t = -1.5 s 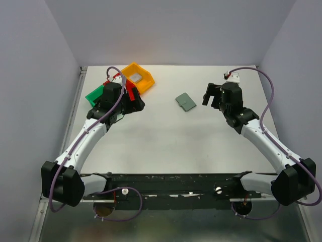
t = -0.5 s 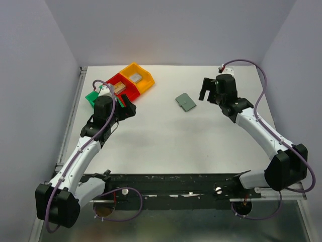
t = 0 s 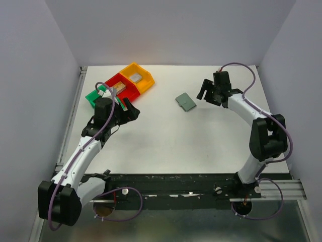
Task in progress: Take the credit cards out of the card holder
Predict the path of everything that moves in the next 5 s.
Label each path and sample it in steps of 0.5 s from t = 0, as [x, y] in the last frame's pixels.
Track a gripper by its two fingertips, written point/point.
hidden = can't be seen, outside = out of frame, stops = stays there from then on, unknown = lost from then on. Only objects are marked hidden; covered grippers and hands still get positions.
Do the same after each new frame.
green card holder: [186, 102] [186, 102] [186, 102] [184, 105] [182, 114] [181, 123] [179, 128] [178, 131] stops
robot's left gripper: [126, 115]/[139, 111] [127, 117]/[139, 113] [128, 119]/[140, 114] [129, 118]/[140, 114] [132, 119]/[143, 114] [137, 120]/[148, 116] [148, 120]/[159, 117] [153, 111]/[161, 109] [165, 108]/[168, 108] [167, 113]/[167, 113] [168, 121]/[168, 121]
robot's right gripper: [198, 97]/[210, 101] [191, 96]/[200, 101] [187, 95]/[197, 100] [182, 101]/[190, 104] [185, 111]/[189, 111] [185, 124]/[188, 124] [181, 135]/[190, 133] [185, 134]/[192, 134] [185, 142]/[189, 143] [185, 141]/[188, 141] [188, 136]/[190, 136]

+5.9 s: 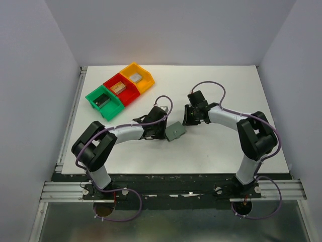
robot's left gripper: [166, 137]/[166, 137] [153, 130]/[158, 130] [161, 114]/[165, 114] [163, 124]/[166, 124] [164, 135]/[166, 135] [160, 131]/[164, 131] [162, 129]/[166, 128] [163, 132]/[167, 132] [164, 134]/[166, 134] stops
robot's right gripper: [183, 124]/[186, 124] [188, 127]/[195, 129] [179, 138]/[187, 140] [175, 131]/[183, 133] [174, 126]/[182, 127] [178, 124]/[187, 125] [180, 137]/[188, 139] [177, 136]/[183, 138] [177, 138]/[180, 140] stops

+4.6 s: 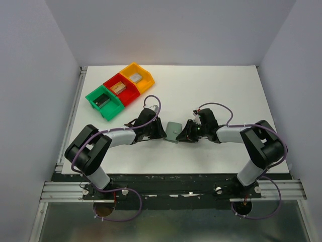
green card holder: [173, 132] [173, 132] [173, 132] [175, 132] [178, 130] [179, 127] [175, 130] [174, 130] [174, 130] stops
robot's left gripper: [164, 135]/[166, 135] [164, 136]/[166, 135] [164, 136]/[166, 136] [164, 136]/[166, 136] [155, 128]/[164, 126] [153, 120]/[161, 118] [168, 121]/[170, 123] [171, 124]/[173, 126] [173, 126]/[173, 128] [172, 126]/[172, 127] [171, 125]/[171, 126]
robot's right gripper: [176, 139]/[179, 140] [176, 138]/[179, 139] [175, 139]/[178, 141] [177, 140]/[177, 140] [180, 136]/[180, 136] [184, 135]/[184, 135] [181, 137]/[181, 137] [179, 138]/[179, 138] stops

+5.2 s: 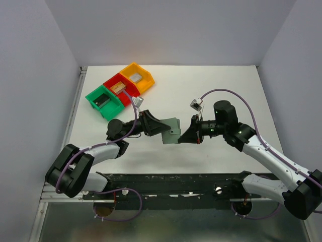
green card holder: [171, 131] [170, 132] [170, 130] [170, 123] [168, 123] [167, 124] stops
robot's left gripper: [171, 124]/[170, 126] [170, 124]/[170, 125] [169, 124]/[169, 125] [171, 114]/[171, 114] [168, 114]/[168, 114] [167, 115]/[167, 115] stops
robot's right gripper: [178, 140]/[178, 140] [178, 141]/[178, 141] [178, 142]/[182, 137] [180, 127]/[188, 121] [176, 123]/[185, 118] [172, 125]/[181, 119] [169, 126]/[178, 120] [169, 126]/[178, 119] [167, 124]/[175, 118] [169, 122]/[172, 120] [170, 121]/[170, 121]

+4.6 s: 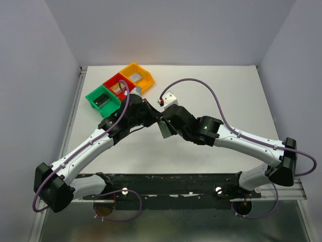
green card holder: [165, 125] [165, 125] [164, 124] [162, 123] [161, 122] [162, 125] [162, 128] [162, 129] stops
robot's right gripper: [169, 122]/[171, 120] [170, 121]/[170, 121] [178, 120]/[178, 120] [177, 121]/[185, 115] [167, 133]/[168, 132] [173, 126]/[173, 126] [171, 128]/[175, 124] [170, 128]/[174, 123] [169, 129]/[171, 125] [168, 131]/[168, 129] [168, 132]/[168, 132]

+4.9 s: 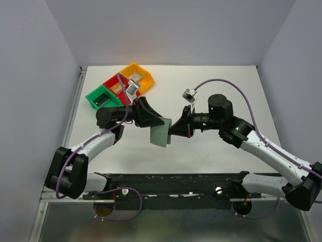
green card holder: [160, 132] [168, 129] [176, 126] [179, 125] [177, 124] [174, 124] [174, 124] [173, 124] [169, 126] [169, 127] [170, 129]
robot's left gripper: [165, 118]/[164, 120] [152, 103]/[157, 107] [152, 106]/[160, 108] [164, 116]/[173, 120] [166, 116]/[174, 122] [170, 119]/[179, 125] [168, 119]/[176, 124] [166, 121]/[169, 123] [165, 123]/[165, 123] [163, 125]/[163, 125] [165, 126]/[165, 126]
robot's right gripper: [167, 131]/[167, 131] [174, 129]/[174, 129] [184, 123]/[184, 123] [186, 124]/[186, 124] [185, 124]/[185, 124] [182, 125]/[182, 125] [182, 125]/[182, 125] [183, 124]/[183, 124] [178, 127]/[182, 125] [179, 125]/[187, 119] [177, 125]/[188, 119]

